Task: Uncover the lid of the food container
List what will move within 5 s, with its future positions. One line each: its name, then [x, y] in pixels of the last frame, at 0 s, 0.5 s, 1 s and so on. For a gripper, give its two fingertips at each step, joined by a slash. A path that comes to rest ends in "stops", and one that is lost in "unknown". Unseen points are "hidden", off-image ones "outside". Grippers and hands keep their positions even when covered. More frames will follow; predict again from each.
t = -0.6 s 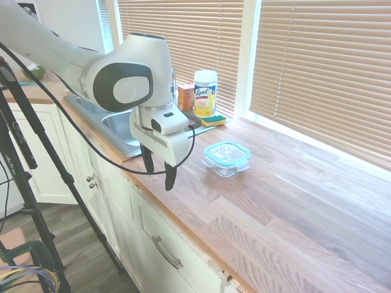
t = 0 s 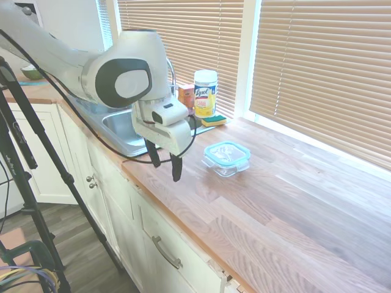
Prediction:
clear lid with blue rim: [227, 154] [227, 154] [227, 154] [227, 154] [227, 154] [227, 154] [227, 154] [227, 154] [228, 153] [231, 153] [239, 149]
gripper: [178, 177]/[160, 166] [187, 149]/[170, 144] [193, 131]/[180, 133] [204, 132]/[195, 138] [215, 138]/[207, 146] [220, 141]/[212, 150] [213, 142]/[205, 152] [212, 143]/[208, 150] [210, 145]/[208, 148] [212, 139]/[212, 139] [224, 122]/[224, 122]

